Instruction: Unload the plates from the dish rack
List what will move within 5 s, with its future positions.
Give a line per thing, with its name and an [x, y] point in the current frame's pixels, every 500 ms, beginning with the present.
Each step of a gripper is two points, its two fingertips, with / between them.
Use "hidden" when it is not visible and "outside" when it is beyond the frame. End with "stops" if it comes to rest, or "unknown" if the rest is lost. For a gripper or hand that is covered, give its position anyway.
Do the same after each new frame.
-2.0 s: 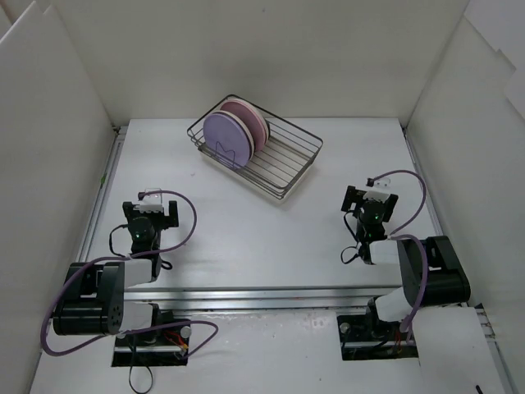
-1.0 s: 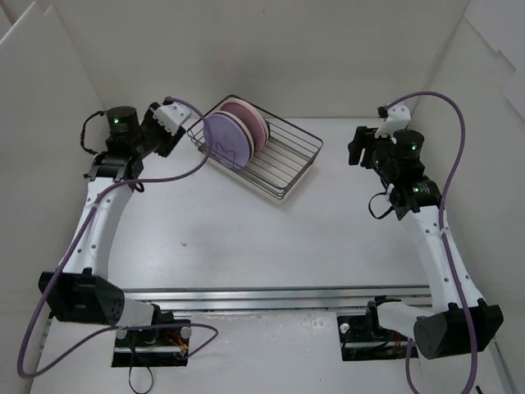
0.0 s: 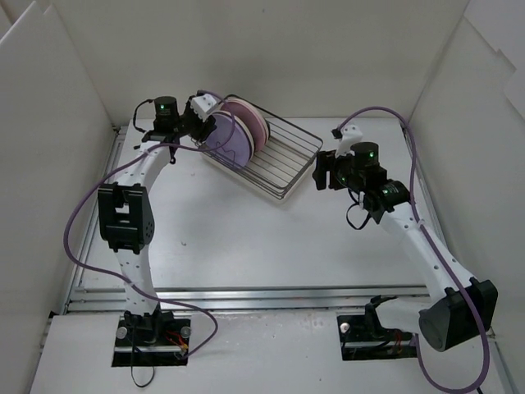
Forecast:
purple plate: [226, 141] [226, 141] [226, 141] [228, 139] [226, 129] [197, 151] [171, 196] [172, 185] [175, 177] [163, 180] [163, 190]
robot's left gripper: [209, 117]/[216, 125] [207, 113]/[213, 119] [211, 117]/[212, 117] [211, 117]/[211, 118] [205, 105]/[206, 105] [170, 136]/[170, 137] [142, 205]/[142, 205] [145, 194]/[145, 194] [148, 185]/[148, 185] [135, 187]/[136, 187] [140, 206]/[141, 206]
robot's right gripper: [314, 175]/[332, 170] [310, 180]/[328, 175] [308, 184]/[326, 179] [308, 183]/[325, 178] [311, 180]/[328, 175] [308, 179]/[324, 174] [293, 182]/[308, 176] [289, 184]/[304, 178] [272, 174]/[290, 167] [272, 181]/[290, 173] [273, 180]/[292, 173]

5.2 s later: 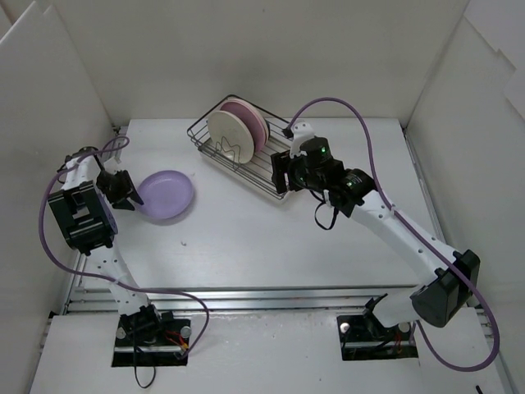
cream plate: [231, 137] [231, 137] [231, 137] [231, 137] [231, 137] [231, 137] [231, 137] [231, 137] [231, 137] [232, 136] [213, 126]
robot's left gripper: [137, 209]/[143, 205] [136, 162]/[148, 162] [193, 101]/[203, 110] [209, 103]/[216, 110] [212, 101]/[216, 106] [206, 94]/[215, 102] [208, 102]/[215, 111] [209, 107]/[217, 118] [215, 113]/[216, 114] [215, 114]/[215, 115] [201, 95]/[202, 96]
robot's right gripper: [273, 179]/[291, 171] [281, 177]/[300, 170] [293, 180]/[314, 173] [296, 182]/[316, 176] [294, 182]/[314, 175] [292, 183]/[312, 175] [292, 185]/[311, 177] [288, 186]/[307, 177] [286, 184]/[304, 175] stops

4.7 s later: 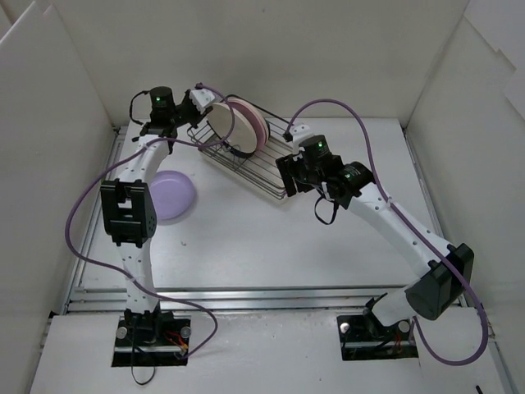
cream plate: [232, 128] [198, 124] [169, 150] [160, 183] [166, 192] [168, 196] stops
robot's left gripper: [212, 106]/[212, 107] [183, 99]/[183, 100] [123, 154]/[123, 154] [135, 188]/[135, 188] [138, 197]/[141, 197] [137, 197]/[142, 196] [165, 202]/[169, 203] [170, 208]/[173, 209] [169, 206]/[172, 207] [162, 168]/[166, 169] [146, 189]/[152, 190]
robot's right gripper: [286, 184]/[304, 175] [283, 183]/[302, 174] [275, 184]/[292, 175] [273, 186]/[290, 176] [272, 187]/[289, 178] [272, 188]/[289, 178] [272, 188]/[290, 178] [273, 187]/[291, 177] [275, 187]/[293, 177] [263, 123]/[272, 119] [240, 143]/[249, 139]

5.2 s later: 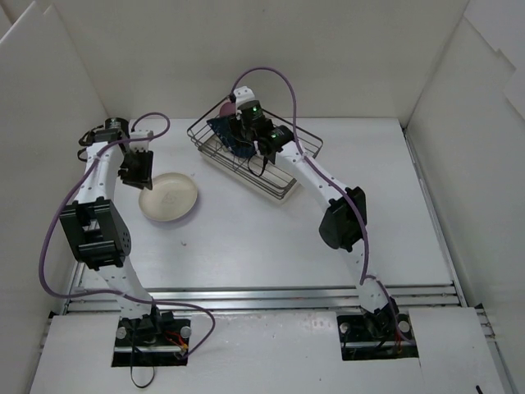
dark blue leaf-shaped plate: [233, 135] [233, 135] [233, 135] [233, 135] [233, 136] [232, 135] [232, 124] [222, 119] [295, 108] [365, 150] [356, 182]
robot's left gripper: [146, 188]/[151, 188] [141, 189]/[146, 189] [141, 191]/[146, 191] [141, 191]/[146, 191] [140, 192]/[145, 191] [138, 192]/[143, 192] [139, 192]/[144, 192] [138, 191]/[143, 191] [137, 189]/[142, 189] [136, 186]/[141, 186] [134, 183]/[140, 183]
robot's right gripper: [237, 136]/[247, 132] [232, 131]/[242, 128] [235, 130]/[244, 127] [238, 132]/[246, 130] [240, 133]/[245, 131] [240, 132]/[245, 130] [245, 118]/[250, 116] [235, 116]/[239, 114] [289, 109]/[294, 109] [374, 161]/[377, 164] [363, 190]/[365, 194]

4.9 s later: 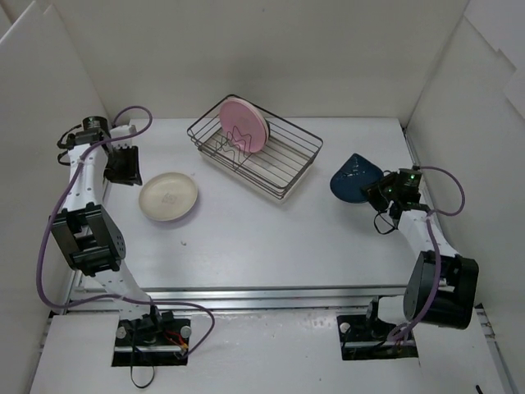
dark blue leaf-shaped plate: [357, 180] [352, 194] stops
pink plate: [243, 126] [243, 126] [243, 126] [243, 126] [243, 126] [243, 126] [243, 126] [243, 126] [243, 128] [239, 121] [235, 116]
robot's left gripper: [135, 185]/[141, 184] [132, 183]/[137, 182] [132, 184]/[138, 184] [132, 183]/[138, 182] [162, 127]/[175, 133] [208, 100]/[220, 111] [217, 106]/[225, 112] [222, 110]/[223, 110] [222, 109]/[222, 110] [215, 105]/[216, 105] [209, 104]/[209, 105]
robot's right gripper: [363, 189]/[365, 193] [357, 202]/[359, 206] [357, 200]/[362, 207] [366, 200]/[377, 212] [370, 179]/[377, 182] [348, 181]/[357, 183] [347, 174]/[356, 175] [347, 178]/[356, 179] [344, 178]/[354, 178] [344, 177]/[354, 178] [347, 174]/[357, 175]

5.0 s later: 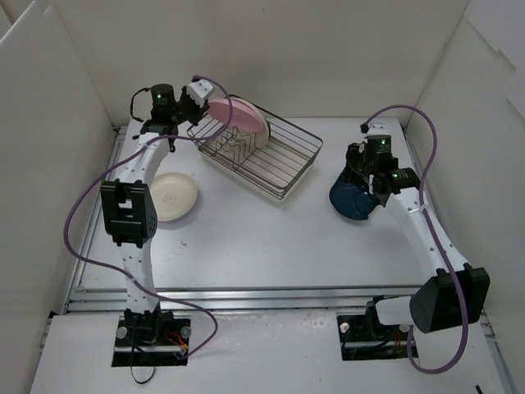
pink plate: [235, 116] [229, 118] [194, 134] [166, 174] [165, 192] stops
robot's left gripper: [209, 104]/[209, 105] [204, 97]/[205, 97] [170, 113]/[170, 114] [130, 164]/[131, 164] [136, 187]/[136, 187] [138, 192]/[138, 192] [138, 194]/[138, 194] [140, 197]/[140, 197] [137, 196]/[143, 194] [123, 172]/[134, 170] [124, 170]/[136, 169]
robot's right gripper: [347, 174]/[357, 175] [345, 174]/[355, 175] [342, 177]/[352, 178] [329, 177]/[339, 177] [326, 176]/[336, 176] [327, 178]/[336, 178] [325, 179]/[335, 179] [325, 180]/[335, 180] [324, 179]/[334, 179] [320, 150]/[322, 150] [253, 120]/[271, 115]

